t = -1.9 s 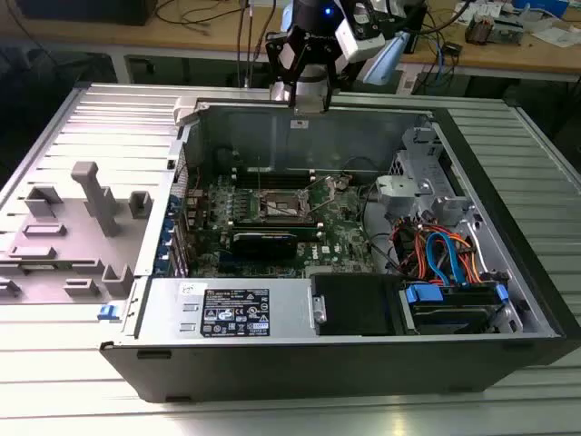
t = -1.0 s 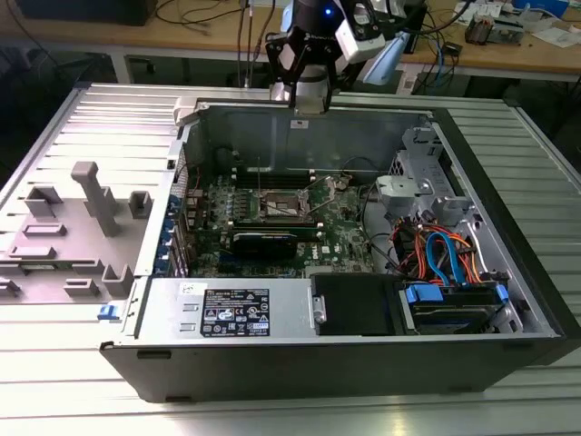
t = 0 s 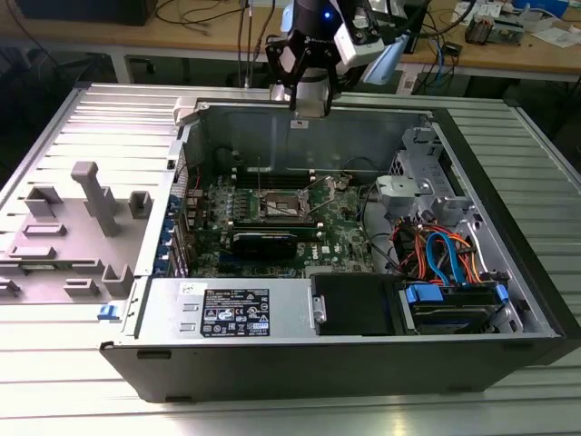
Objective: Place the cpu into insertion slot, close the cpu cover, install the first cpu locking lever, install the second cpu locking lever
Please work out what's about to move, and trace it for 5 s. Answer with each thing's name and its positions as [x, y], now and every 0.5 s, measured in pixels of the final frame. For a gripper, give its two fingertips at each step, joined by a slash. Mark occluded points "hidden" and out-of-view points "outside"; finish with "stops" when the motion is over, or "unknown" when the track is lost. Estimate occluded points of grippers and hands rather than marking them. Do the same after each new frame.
silver square CPU: [310, 109] [310, 112] [310, 114] [310, 116] [310, 117] stops
gripper: [324, 111]/[295, 108] [325, 115]/[295, 112] [325, 118]/[296, 113] [325, 120]/[297, 114] [326, 121]/[297, 115] [326, 123]/[297, 116] stops

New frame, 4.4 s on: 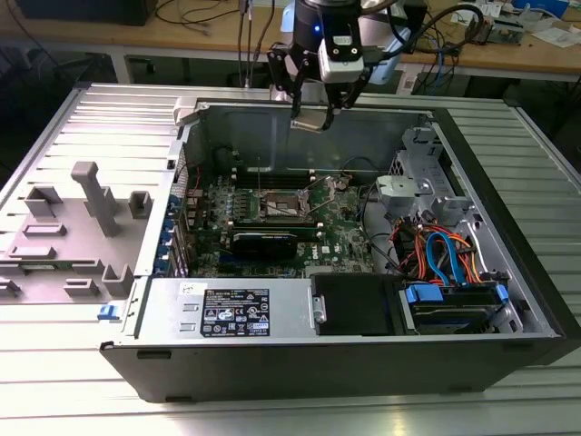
silver square CPU: [310, 120] [310, 121] [310, 122] [310, 123] [310, 124] [310, 127] [310, 129] [310, 131] [310, 133] [310, 136] [310, 138]
gripper: [326, 125]/[298, 117] [326, 127]/[299, 118] [326, 128]/[300, 118] [326, 130]/[301, 118] [326, 131]/[302, 119] [326, 133]/[302, 120] [325, 135]/[303, 122] [325, 138]/[304, 124] [324, 141]/[306, 126] [323, 145]/[307, 129] [322, 148]/[307, 132]

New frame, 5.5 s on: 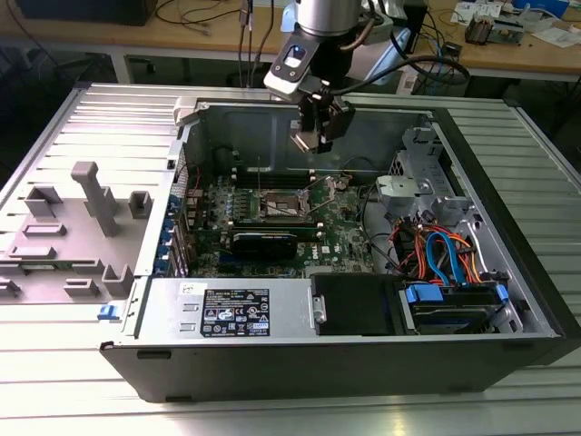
silver square CPU: [310, 140] [309, 142] [308, 144] [308, 146] [308, 148] [307, 149] [307, 151] [307, 151] [307, 151] [307, 152] [305, 158]
gripper: [321, 150]/[308, 133] [320, 153]/[309, 135] [318, 155]/[309, 137] [316, 158]/[310, 140] [314, 161]/[310, 142] [312, 163]/[310, 144] [312, 163]/[310, 144] [312, 163]/[310, 145] [312, 163]/[310, 145] [312, 164]/[310, 146] [310, 169]/[308, 151]

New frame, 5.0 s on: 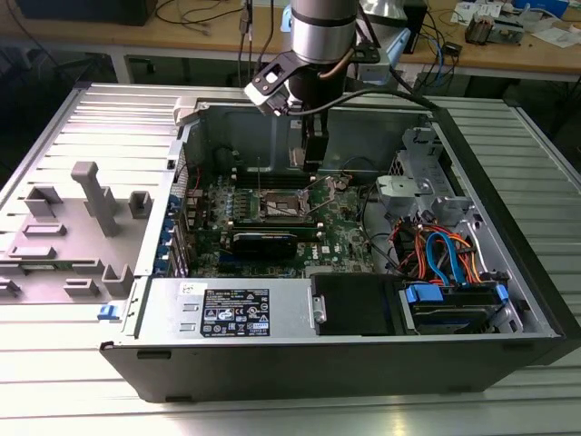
silver square CPU: [305, 158] [302, 160] [297, 163] [294, 163] [293, 163] [293, 163] [292, 166] [291, 169] [289, 172] [288, 175] [287, 179]
gripper: [310, 169]/[308, 151] [308, 173]/[306, 154] [304, 174]/[302, 156] [299, 174]/[297, 156] [298, 174]/[296, 156] [298, 174]/[296, 156] [298, 175]/[296, 157] [298, 178]/[296, 160] [294, 181]/[292, 162] [293, 185]/[291, 167] [292, 190]/[291, 172]

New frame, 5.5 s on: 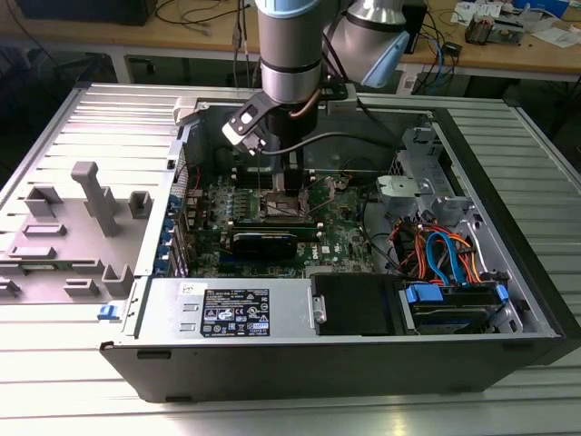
silver square CPU: [287, 183] [286, 187] [285, 191] [285, 193] [285, 193] [285, 194] [283, 195] [282, 196] stops
gripper: [292, 194]/[290, 175] [291, 198]/[289, 180] [290, 203]/[289, 184] [290, 205]/[288, 186] [290, 205]/[288, 186] [290, 205]/[288, 186] [288, 206]/[287, 188] [287, 209]/[286, 190] [287, 212]/[286, 193] stops

